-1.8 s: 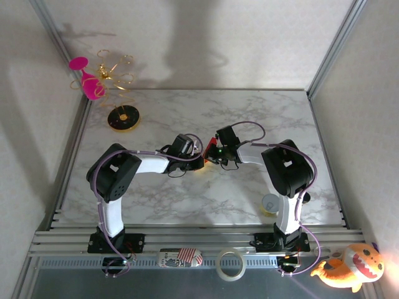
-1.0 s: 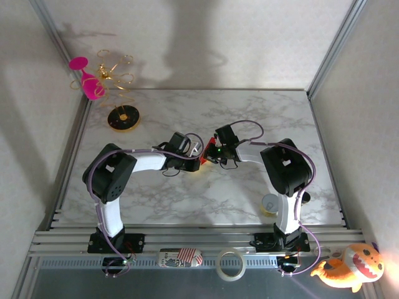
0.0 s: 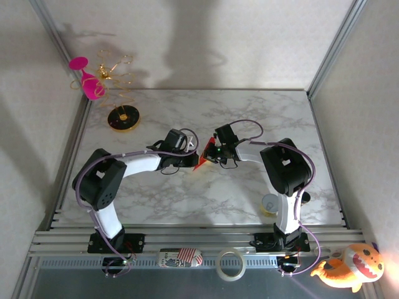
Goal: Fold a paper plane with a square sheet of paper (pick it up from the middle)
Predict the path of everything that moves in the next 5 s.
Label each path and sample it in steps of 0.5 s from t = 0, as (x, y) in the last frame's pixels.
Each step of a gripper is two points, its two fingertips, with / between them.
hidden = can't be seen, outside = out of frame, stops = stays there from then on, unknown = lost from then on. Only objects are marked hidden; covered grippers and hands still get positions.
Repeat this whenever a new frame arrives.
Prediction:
red folded paper plane: (208, 153) (208, 153) (208, 153) (208, 153) (208, 153) (208, 153) (207, 153) (209, 153) (204, 153) (192, 150) (185, 150)
robot's left gripper: (198, 161)/(198, 161) (201, 164)/(201, 164) (200, 165)/(200, 165) (200, 165)/(200, 165) (191, 151)/(201, 149) (151, 142)/(169, 136) (144, 143)/(163, 137) (143, 144)/(163, 138) (143, 144)/(163, 138) (142, 149)/(159, 140) (153, 153)/(166, 144)
robot's right gripper: (205, 158)/(205, 158) (205, 158)/(205, 158) (213, 152)/(213, 153) (232, 141)/(232, 141) (232, 134)/(238, 137) (205, 148)/(216, 151) (203, 150)/(213, 152) (208, 153)/(215, 154) (214, 153)/(215, 153) (204, 141)/(205, 141) (190, 148)/(191, 148)

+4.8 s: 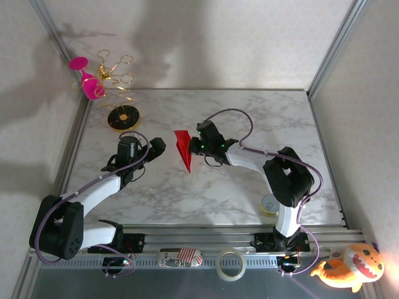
red folded paper plane: (185, 149) (185, 152) (185, 155) (186, 155) (187, 156) (188, 155) (191, 153) (194, 151) (195, 153) stops
robot's left gripper: (146, 152)/(161, 143) (167, 160)/(173, 153) (176, 157)/(179, 153) (178, 154)/(180, 152) (179, 152)/(180, 152) (179, 153)/(179, 153) (179, 151)/(179, 151) (176, 148)/(176, 148) (173, 150)/(177, 147) (188, 154)/(193, 152) (190, 158)/(196, 156)
robot's right gripper: (191, 146)/(191, 146) (191, 152)/(191, 152) (191, 152)/(192, 152) (191, 153)/(192, 153) (193, 154)/(195, 155) (193, 154)/(194, 154) (204, 150)/(204, 151) (209, 150)/(209, 150) (205, 151)/(206, 151) stops

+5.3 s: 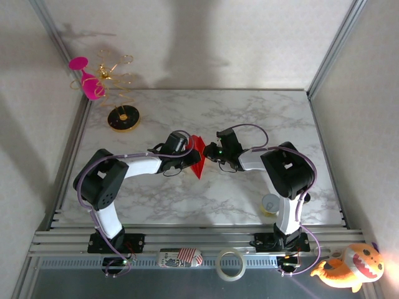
red folded paper plane: (195, 154) (196, 155) (196, 154) (195, 154) (191, 153) (189, 153) (189, 154) (191, 148) (193, 137) (196, 127) (197, 127)
robot's left gripper: (193, 161)/(199, 158) (196, 162)/(203, 160) (195, 160)/(200, 159) (195, 159)/(197, 158) (188, 156)/(189, 156) (186, 157)/(188, 157) (185, 158)/(189, 158) (185, 159)/(189, 159) (187, 155)/(188, 155) (197, 134)/(198, 134) (197, 133)/(201, 133)
robot's right gripper: (204, 152)/(204, 153) (203, 152)/(204, 152) (203, 152)/(204, 152) (202, 150)/(206, 152) (214, 139)/(226, 145) (219, 142)/(231, 148) (218, 143)/(230, 149) (218, 143)/(231, 149) (220, 142)/(232, 149) (225, 140)/(242, 147) (225, 141)/(243, 147)

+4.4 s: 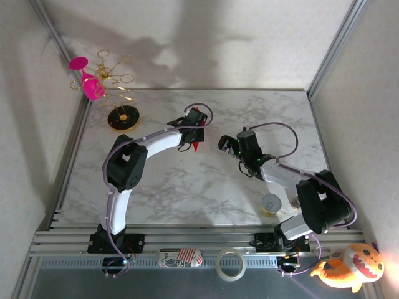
robot's left gripper: (196, 135)/(196, 135) (196, 134)/(200, 134) (195, 135)/(201, 135) (193, 134)/(202, 134) (193, 133)/(202, 132) (193, 132)/(201, 131) (191, 119)/(202, 117) (124, 119)/(144, 106) (91, 162)/(111, 148) (106, 148)/(127, 141) (114, 145)/(136, 142)
robot's right gripper: (224, 141)/(242, 148) (225, 140)/(243, 147) (225, 141)/(243, 148) (225, 142)/(243, 149) (224, 142)/(242, 149) (224, 142)/(242, 149) (226, 139)/(244, 146) (253, 120)/(275, 127) (277, 140)/(299, 148) (269, 140)/(291, 144) (266, 142)/(287, 144)

